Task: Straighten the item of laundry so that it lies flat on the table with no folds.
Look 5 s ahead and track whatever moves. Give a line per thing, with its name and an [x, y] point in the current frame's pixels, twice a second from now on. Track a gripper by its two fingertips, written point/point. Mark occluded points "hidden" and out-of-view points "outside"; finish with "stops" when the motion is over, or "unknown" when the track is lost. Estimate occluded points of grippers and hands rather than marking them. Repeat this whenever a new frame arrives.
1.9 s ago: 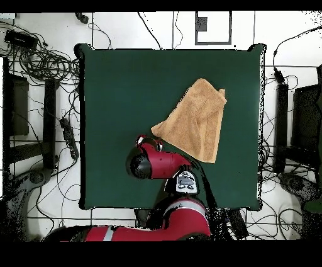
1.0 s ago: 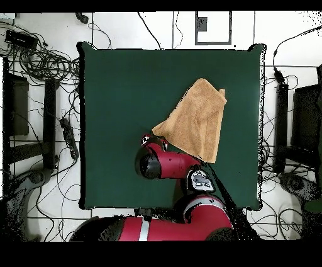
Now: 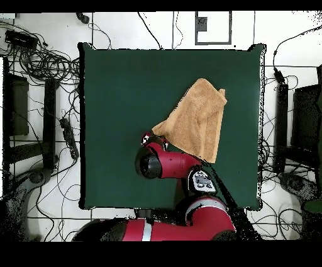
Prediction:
tan towel: [195, 122] [195, 121] [196, 120] [196, 120] [196, 120] [194, 120] [179, 124] [167, 133] [160, 135] stops
gripper: [153, 133]/[162, 137] [154, 130]/[163, 134] [154, 128]/[163, 132] [154, 128]/[163, 131] [159, 129]/[159, 129] [158, 130]/[158, 130] [137, 142]/[137, 142] [126, 157]/[126, 157] [126, 150]/[136, 155] [131, 148]/[140, 153] [154, 135]/[164, 142]

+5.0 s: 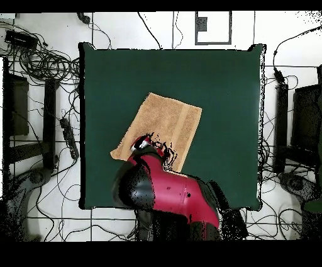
gripper: [153, 136]/[162, 143] [184, 111]/[193, 119] [194, 100]/[203, 107] [189, 101]/[198, 107] [184, 103]/[193, 108] [186, 100]/[195, 105] [189, 100]/[197, 104] [189, 99]/[197, 104] [186, 102]/[194, 107] [185, 105]/[194, 110] [186, 112]/[195, 117]

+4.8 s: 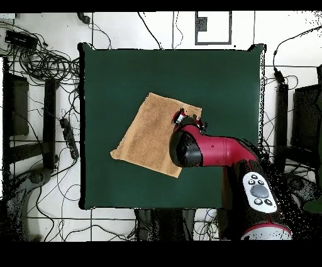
tan towel: [158, 135] [158, 135] [158, 135] [158, 135] [158, 135] [159, 134] [159, 133] [159, 133] [159, 132] [161, 130] [163, 128]
gripper: [186, 110]/[195, 115] [186, 115]/[195, 120] [182, 120]/[190, 124] [179, 122]/[187, 127] [179, 122]/[187, 126] [182, 122]/[188, 125] [187, 123]/[187, 123] [186, 122]/[187, 123] [180, 117]/[187, 121] [180, 111]/[188, 115] [188, 111]/[188, 111]

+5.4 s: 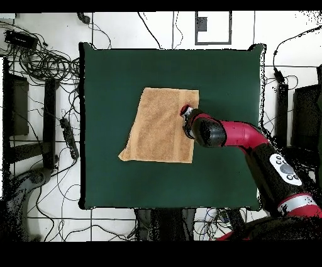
tan towel: [163, 126] [165, 120] [167, 112] [169, 106] [172, 102] [172, 102] [172, 102] [175, 101] stops
gripper: [188, 109]/[188, 109] [186, 100]/[187, 101] [177, 83]/[185, 87] [181, 77]/[188, 81] [190, 77]/[190, 77] [190, 76]/[190, 76] [190, 77]/[190, 77] [205, 83]/[205, 83] [235, 103]/[235, 103] [251, 111]/[251, 111] [239, 110]/[239, 110]

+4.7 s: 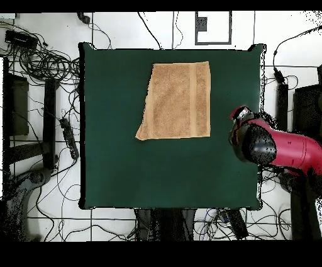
gripper: [249, 112]/[249, 112] [226, 107]/[226, 107] [207, 105]/[207, 105] [206, 109]/[206, 109] [199, 118]/[199, 118] [192, 120]/[192, 120] [191, 115]/[191, 115] [191, 112]/[191, 112] [198, 115]/[198, 115] [238, 130]/[238, 130] [263, 143]/[263, 143]

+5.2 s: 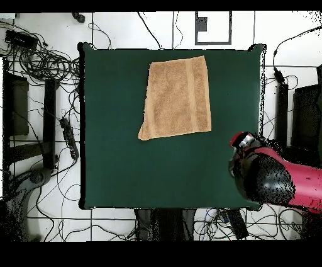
gripper: [252, 138]/[252, 138] [211, 132]/[211, 132] [204, 137]/[204, 137] [205, 139]/[205, 139] [193, 141]/[200, 145] [186, 138]/[196, 144] [180, 138]/[189, 144] [168, 143]/[177, 149] [148, 145]/[158, 149] [136, 135]/[146, 139] [155, 122]/[165, 126]

